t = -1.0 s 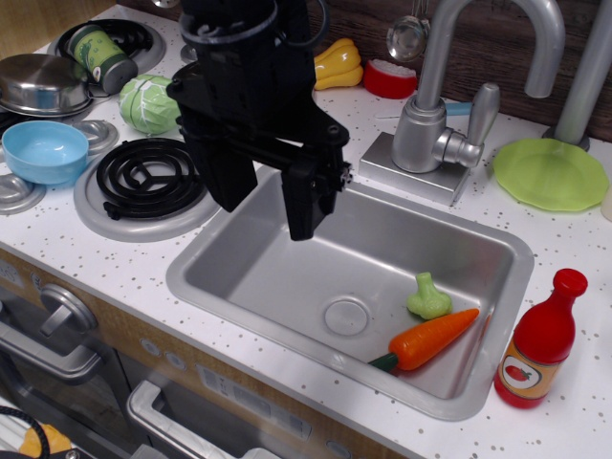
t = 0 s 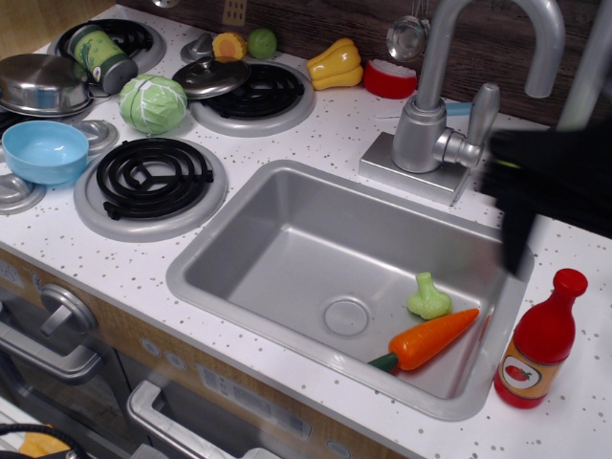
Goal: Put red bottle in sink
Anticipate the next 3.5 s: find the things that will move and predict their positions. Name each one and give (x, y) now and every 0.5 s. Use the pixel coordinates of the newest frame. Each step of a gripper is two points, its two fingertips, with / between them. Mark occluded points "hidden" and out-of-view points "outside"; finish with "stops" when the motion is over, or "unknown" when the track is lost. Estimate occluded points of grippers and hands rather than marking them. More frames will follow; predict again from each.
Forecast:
red ketchup bottle: (538, 346) (538, 346) (538, 346) (538, 347) (535, 353) (447, 251) (371, 251) (340, 268)
black robot gripper: (512, 274)/(610, 311) (552, 270)/(610, 305) (534, 273)/(610, 308) (522, 301)/(599, 334) (532, 314)/(572, 330) (447, 208)/(478, 221) (364, 214)/(385, 228) (333, 236)/(349, 250)

